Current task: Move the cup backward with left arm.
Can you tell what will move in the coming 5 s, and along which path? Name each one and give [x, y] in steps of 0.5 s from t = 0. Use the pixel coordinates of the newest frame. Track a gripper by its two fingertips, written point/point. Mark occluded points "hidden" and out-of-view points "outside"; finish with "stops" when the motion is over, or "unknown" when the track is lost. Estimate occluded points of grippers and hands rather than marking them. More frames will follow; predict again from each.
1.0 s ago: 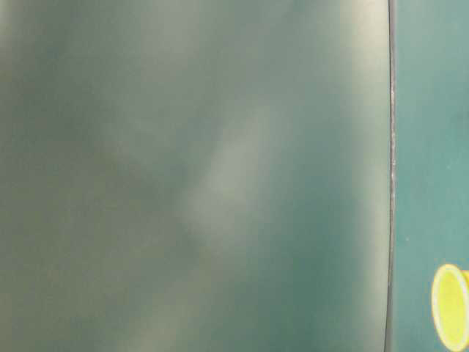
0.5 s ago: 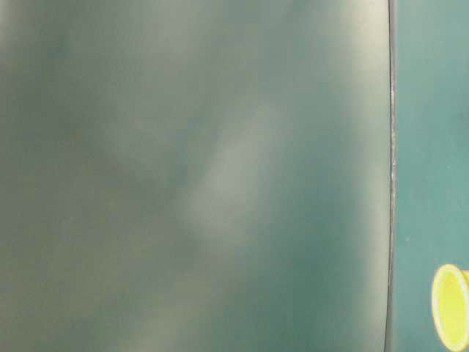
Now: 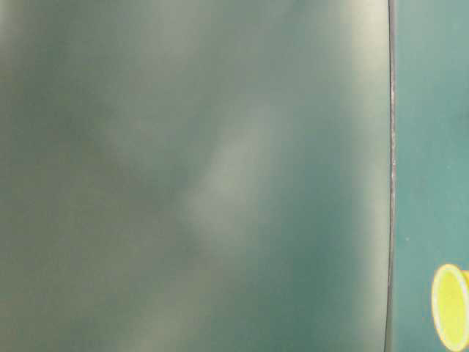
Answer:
yellow plastic cup: [454, 308] [454, 308] [454, 308] [454, 308] [454, 308] [454, 308] [454, 302] [455, 295] [451, 288] [442, 281] [409, 263]
black robot gripper: outside outside outside outside outside [446, 328]/[468, 351] [452, 305]/[468, 340] [453, 299]/[468, 327] [446, 295]/[468, 315] [433, 290]/[462, 297] [399, 260]/[425, 258]

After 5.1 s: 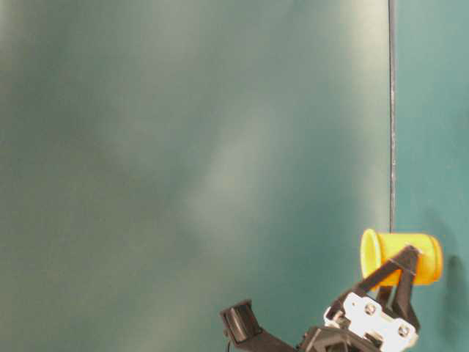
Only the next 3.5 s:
yellow plastic cup: [402, 259] [381, 257] [371, 256] [368, 256] stops
black robot gripper: [391, 253]/[416, 249] [375, 249]/[393, 244] [367, 248]/[381, 243] [364, 249]/[377, 244] stops

